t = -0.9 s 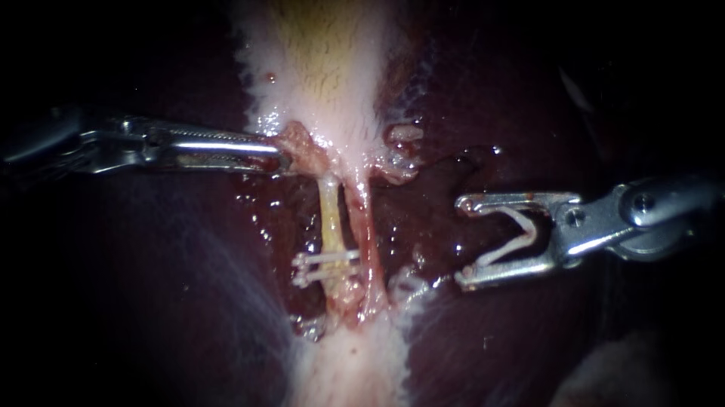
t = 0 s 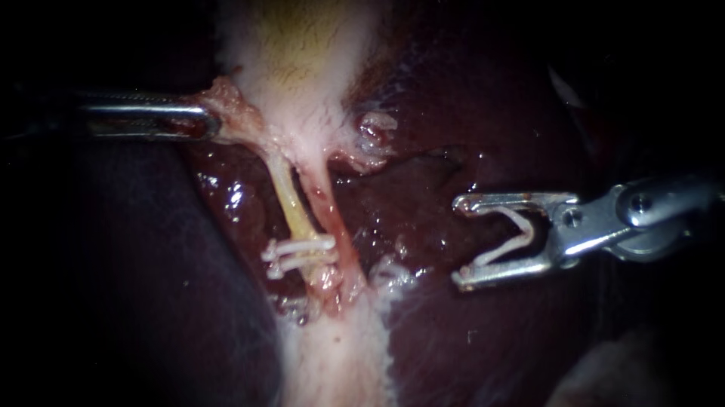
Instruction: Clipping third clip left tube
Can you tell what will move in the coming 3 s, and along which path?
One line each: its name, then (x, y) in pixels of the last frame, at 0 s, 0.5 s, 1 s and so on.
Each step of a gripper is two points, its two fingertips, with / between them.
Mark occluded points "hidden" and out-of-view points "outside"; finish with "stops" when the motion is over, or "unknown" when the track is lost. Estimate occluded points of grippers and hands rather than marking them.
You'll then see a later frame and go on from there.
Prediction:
white surgical clip: (504, 240) (395, 237) (332, 225) (317, 215) (301, 205) (294, 199) (286, 192)
right gripper: (455, 205)/(454, 279) (351, 208)/(342, 278) (299, 197)/(280, 257) (291, 187)/(268, 246) (283, 177)/(256, 236) (266, 176)/(244, 227) (248, 175)/(232, 218)

